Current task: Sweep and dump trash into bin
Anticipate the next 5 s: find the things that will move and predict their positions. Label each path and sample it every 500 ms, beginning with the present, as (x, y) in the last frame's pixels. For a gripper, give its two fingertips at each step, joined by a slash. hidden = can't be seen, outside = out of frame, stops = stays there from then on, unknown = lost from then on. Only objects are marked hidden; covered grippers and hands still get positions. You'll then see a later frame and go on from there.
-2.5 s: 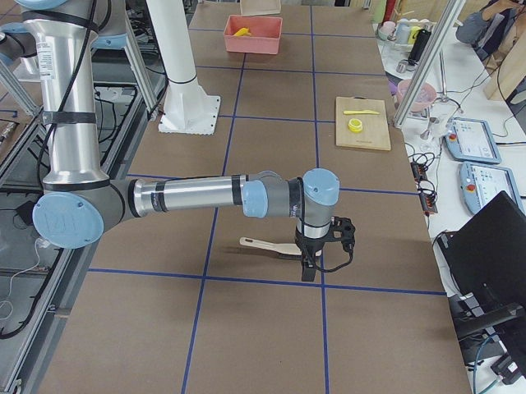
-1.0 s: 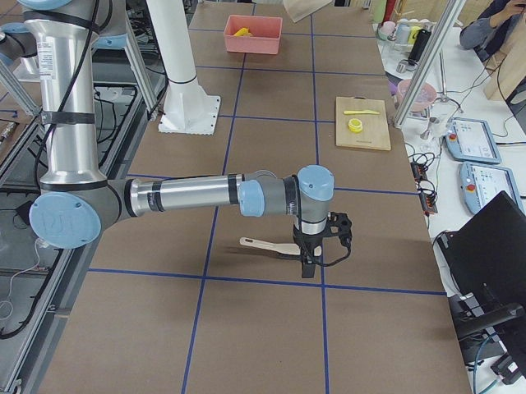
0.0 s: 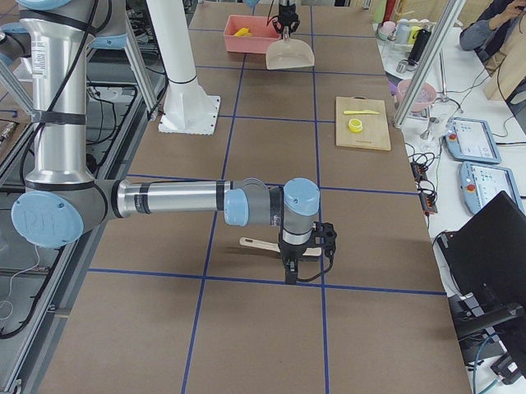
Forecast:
beige dustpan: (289, 52) (276, 64) (264, 75) (262, 72) (259, 69) (259, 69) (261, 71) stops
robot's left gripper: (287, 40)/(282, 40) (273, 58)/(268, 58) (264, 65)/(258, 64) (261, 59)/(256, 59) (261, 54)/(255, 54) (264, 55)/(259, 54) (266, 55)/(261, 55) (269, 55)/(257, 55) (271, 52)/(255, 52) (280, 40)/(264, 42) (297, 18)/(282, 25)

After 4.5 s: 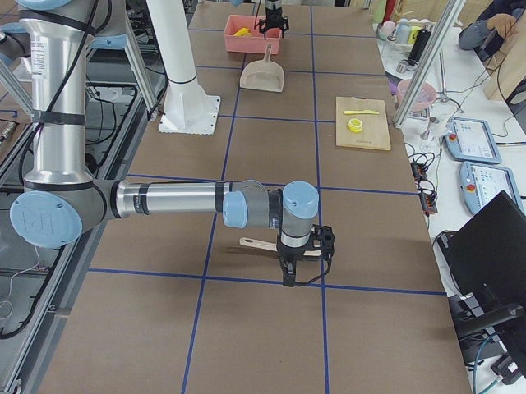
robot's left gripper: (280, 40)/(264, 42) (297, 17)/(282, 24) outside/(298, 7) outside outside outside outside outside stops

